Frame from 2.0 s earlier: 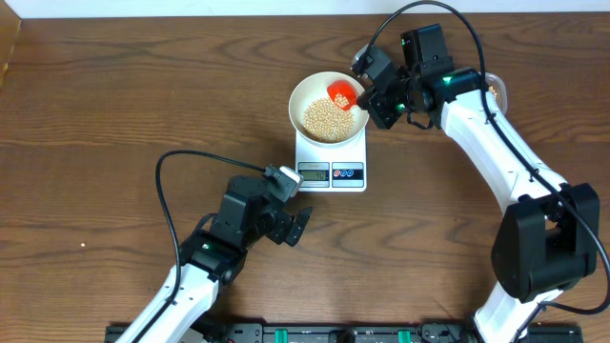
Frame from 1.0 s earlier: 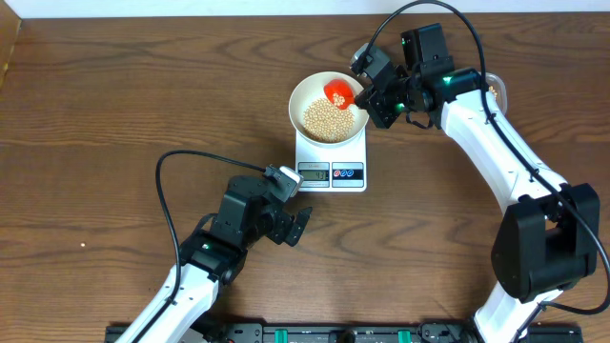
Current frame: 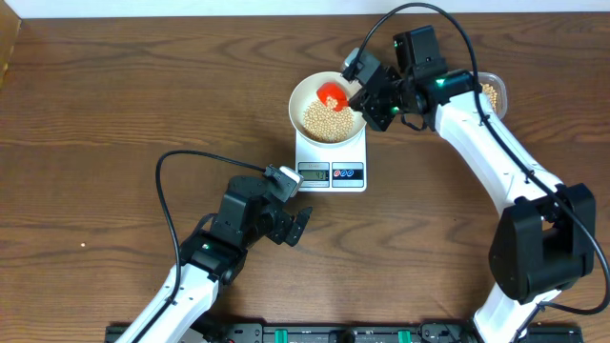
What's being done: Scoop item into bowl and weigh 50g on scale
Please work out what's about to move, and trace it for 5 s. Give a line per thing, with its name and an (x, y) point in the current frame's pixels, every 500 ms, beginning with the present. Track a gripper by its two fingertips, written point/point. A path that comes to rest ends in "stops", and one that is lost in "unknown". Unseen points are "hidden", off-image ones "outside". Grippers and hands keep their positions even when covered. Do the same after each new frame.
red measuring scoop: (344, 99) (343, 100) (343, 100) (343, 98) (343, 93) (346, 86) (360, 69) (415, 59) (463, 72) (479, 87) (479, 97)
robot's right gripper: (351, 104)/(351, 104) (351, 104)/(351, 104) (351, 104)/(351, 104) (351, 102)/(351, 102) (350, 97)/(350, 97) (354, 90)/(354, 90) (362, 79)/(362, 79) (421, 61)/(421, 61) (473, 81)/(473, 81) (482, 96)/(482, 96) (481, 102)/(481, 102)

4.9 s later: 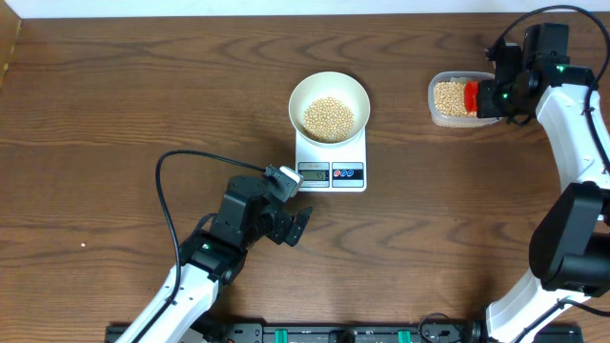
red measuring scoop: (480, 97) (476, 97) (472, 95) (467, 91) (486, 98) (469, 91) (462, 81) (434, 73) (390, 74) (370, 80) (350, 86)
robot's right gripper: (482, 102)/(482, 102) (475, 101)/(475, 101) (469, 99)/(469, 99) (468, 95)/(468, 95) (489, 101)/(489, 101) (476, 95)/(476, 95) (469, 88)/(469, 88) (448, 74)/(448, 74) (385, 80)/(385, 80) (358, 91)/(358, 91) (359, 89)/(359, 89)

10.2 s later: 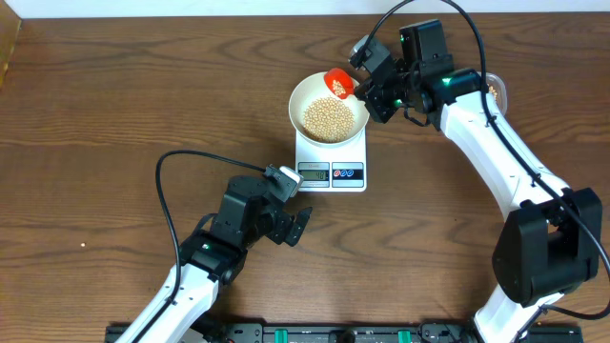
red measuring scoop: (350, 88) (350, 88) (347, 86) (345, 85) (351, 80) (363, 67) (403, 42) (455, 25) (474, 43) (474, 79) (484, 88)
robot's right gripper: (357, 92)/(357, 92) (357, 92)/(357, 92) (355, 92)/(355, 92) (351, 90)/(351, 90) (360, 84)/(360, 84) (370, 75)/(370, 75) (412, 47)/(412, 47) (481, 32)/(481, 32) (481, 48)/(481, 48) (481, 84)/(481, 84) (496, 92)/(496, 92)

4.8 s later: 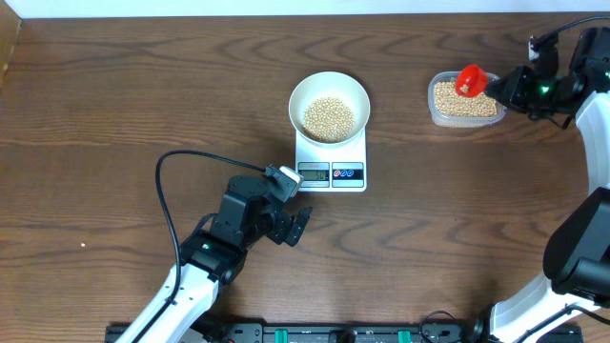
red measuring scoop: (481, 86) (487, 91) (477, 83) (465, 86) (474, 90) (478, 91) (470, 94) (470, 101) (474, 110) stops
robot's right gripper: (489, 89)/(489, 89) (488, 94)/(488, 94) (478, 89)/(478, 89) (470, 93)/(470, 93) (475, 93)/(475, 93) (484, 91)/(484, 91) (469, 98)/(469, 98) (474, 102)/(476, 104) (477, 118)/(483, 124) (478, 124)/(491, 137) (475, 126)/(497, 145)

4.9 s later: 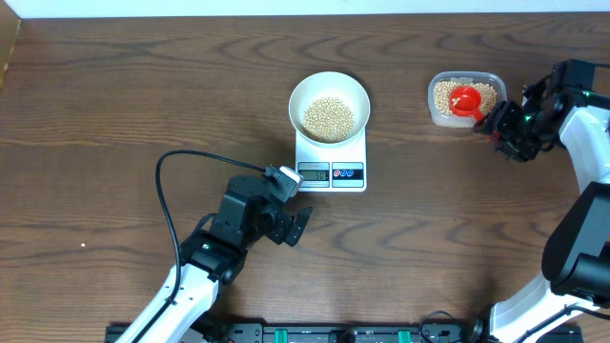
robot's right gripper: (475, 127)/(496, 144) (471, 131)/(498, 149) (488, 114)/(524, 127) (508, 103)/(561, 110) (500, 123)/(551, 135) (500, 124)/(551, 136) (499, 144)/(553, 153) (506, 140)/(566, 143) (475, 169)/(537, 155) (443, 197)/(497, 180) (436, 201)/(489, 184)

